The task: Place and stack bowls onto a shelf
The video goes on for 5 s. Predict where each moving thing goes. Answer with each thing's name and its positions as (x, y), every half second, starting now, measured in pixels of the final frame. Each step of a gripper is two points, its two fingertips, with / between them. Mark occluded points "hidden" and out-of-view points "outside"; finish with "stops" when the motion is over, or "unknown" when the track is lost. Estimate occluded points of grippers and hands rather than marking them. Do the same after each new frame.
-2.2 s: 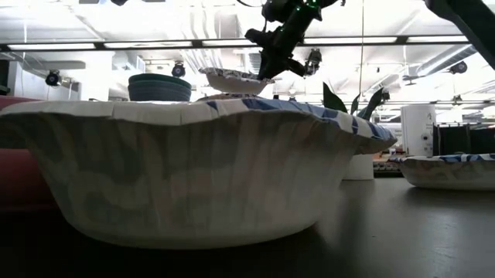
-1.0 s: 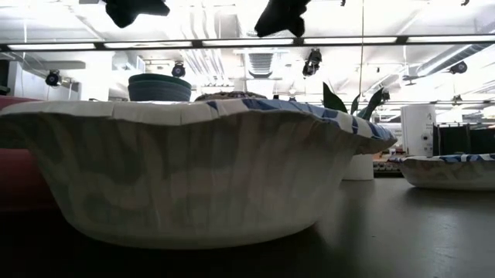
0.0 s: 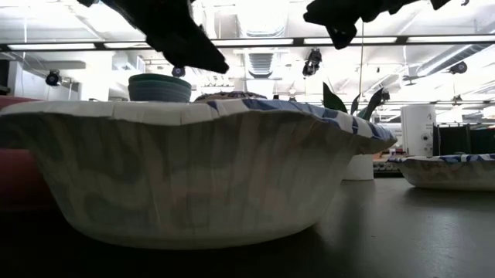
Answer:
orange bowl: hidden hidden hidden hidden (223, 130) (202, 103) (176, 69) (156, 47) (160, 59) (163, 65) (163, 73)
left gripper: (224, 73)/(228, 68) (205, 91)/(220, 92) (195, 118)/(222, 118) (193, 138)/(209, 138) (202, 121)/(209, 120) (189, 90)/(193, 88) (170, 58)/(171, 54) (156, 36)/(155, 32) (162, 49)/(160, 45) (165, 57)/(164, 53) (168, 65)/(166, 62)
right gripper: (306, 8)/(304, 18) (306, 8)/(303, 18) (306, 9)/(303, 19) (307, 12)/(304, 22) (308, 13)/(305, 22) (308, 13)/(305, 23) (308, 14)/(305, 23) (308, 15)/(305, 24) (309, 19)/(306, 28) stops

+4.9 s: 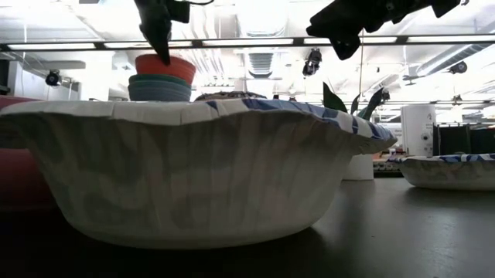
orange bowl: (164, 73) (162, 76) (162, 76) (162, 76) (162, 82) stops
left gripper: (168, 66)/(166, 62) (166, 65)/(166, 61) (187, 24)/(190, 20) (193, 56)/(196, 53) (193, 68)/(196, 65) (190, 73)/(193, 70) (182, 54)/(185, 50) (165, 25)/(166, 21) outside outside outside
right gripper: (310, 20)/(306, 30) (310, 20)/(306, 30) (311, 11)/(306, 22) (312, 1)/(306, 12) (312, 1)/(306, 12) (312, 1)/(306, 12) (312, 1)/(306, 12) (312, 1)/(306, 12) (329, 54)/(331, 63) (380, 113)/(384, 115) (404, 146)/(407, 145)

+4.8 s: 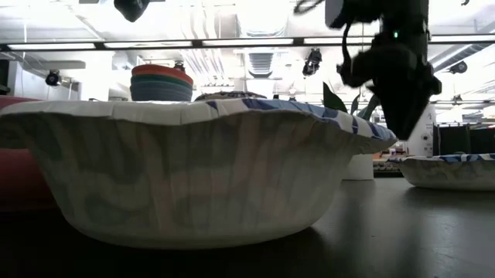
blue-patterned paper bowl: (456, 171) (452, 167) (432, 151) (362, 83) (285, 24) (249, 30) (237, 57) (232, 81) (232, 82) (232, 84) (233, 89)
right gripper: (401, 140)/(405, 140) (407, 155)/(410, 153) (396, 134)/(398, 129) (375, 87)/(377, 83) outside (248, 22)/(249, 19) (245, 40)/(245, 36) (240, 61)/(241, 59) (235, 50)/(237, 52) (230, 57)/(232, 59) (227, 70)/(229, 73)

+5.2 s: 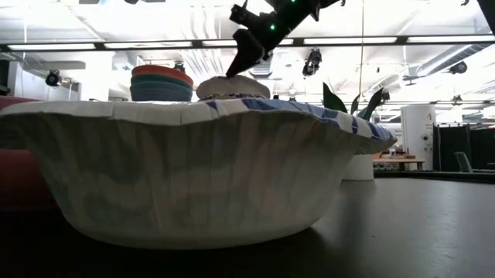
pink bowl: (19, 154) (19, 154) (19, 154) (19, 154) (19, 154) (19, 154) (19, 154) (30, 112) (120, 11) (157, 8) (170, 24)
left gripper: outside outside outside (169, 6)/(171, 14) (63, 56)/(73, 54) (59, 93)/(75, 107) (60, 137)/(77, 140) (65, 98)/(74, 100) outside (150, 1)/(147, 2) (151, 15)/(147, 16)
right gripper: (226, 75)/(228, 77) (228, 72)/(231, 75) (236, 47)/(240, 51) (261, 32)/(264, 42) (278, 40)/(281, 49) (282, 49)/(284, 58) (282, 49)/(284, 59) (283, 51)/(285, 61) stops

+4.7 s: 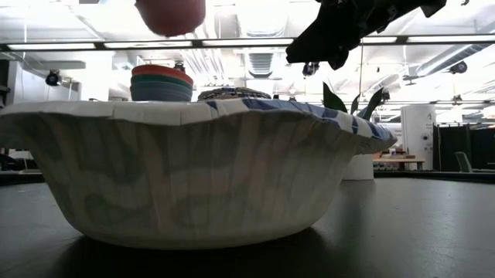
pink bowl: (170, 10) (169, 33) (168, 56) (164, 75) stops
left gripper: (150, 1)/(147, 2) (151, 24)/(148, 26) (152, 48)/(148, 49) (155, 58)/(150, 58) (163, 48)/(160, 48) (171, 44)/(168, 44) (167, 68)/(164, 68) (174, 65)/(171, 66) (184, 76)/(180, 76) (185, 56)/(182, 57) (186, 36)/(183, 39)
right gripper: (285, 51)/(288, 62) (285, 51)/(288, 62) (285, 51)/(288, 62) (285, 51)/(288, 63) (285, 51)/(288, 63) (285, 51)/(288, 62) (285, 50)/(288, 62) (284, 49)/(287, 61) (283, 47)/(286, 59) (283, 47)/(286, 59) (282, 32)/(284, 45)

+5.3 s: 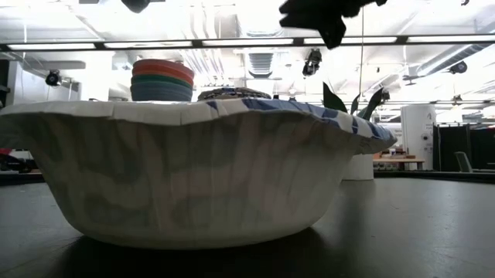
blue-patterned paper bowl: (193, 170) (193, 170) (193, 170) (193, 170) (186, 171) (184, 145) (195, 43) (232, 59) (240, 79) (243, 84) (246, 86)
right gripper: (279, 10)/(280, 24) (264, 38)/(266, 51) (270, 102)/(273, 109) (276, 141)/(278, 146) (272, 146)/(274, 150) (263, 120)/(265, 124) (251, 27)/(254, 32) (268, 46)/(270, 50) (267, 69)/(270, 72) (265, 68)/(270, 78) (263, 66)/(271, 78)

